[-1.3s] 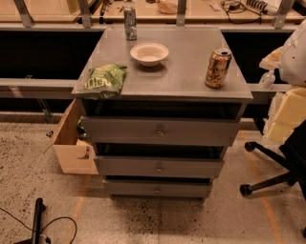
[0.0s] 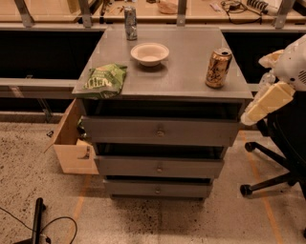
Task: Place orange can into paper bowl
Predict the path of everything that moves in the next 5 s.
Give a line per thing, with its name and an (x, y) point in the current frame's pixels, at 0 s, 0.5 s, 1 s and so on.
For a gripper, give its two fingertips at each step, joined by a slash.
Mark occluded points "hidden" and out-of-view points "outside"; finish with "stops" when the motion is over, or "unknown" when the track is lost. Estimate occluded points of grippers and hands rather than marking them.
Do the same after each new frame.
orange can: (218, 68) (218, 68) (218, 68) (218, 68) (218, 68) (218, 68) (211, 65) (198, 56) (180, 47) (168, 37) (160, 36)
robot gripper: (244, 120)/(260, 61) (233, 106)/(258, 60) (226, 97)/(256, 64) (221, 92)/(253, 62) (214, 86)/(245, 58) (208, 80)/(227, 61) (201, 73)/(213, 59) (189, 63)/(199, 51) (172, 53)/(182, 41) (159, 43)/(169, 33) (152, 42)/(161, 32)

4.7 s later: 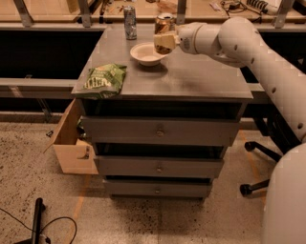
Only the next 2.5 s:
orange can: (164, 34) (158, 37) (152, 40) (148, 42) (150, 44) (152, 45)
robot gripper: (155, 40)/(165, 30) (150, 43)/(159, 33) (144, 46)/(153, 36) (141, 48)/(153, 36) (145, 47)/(168, 30) (148, 47)/(182, 25)

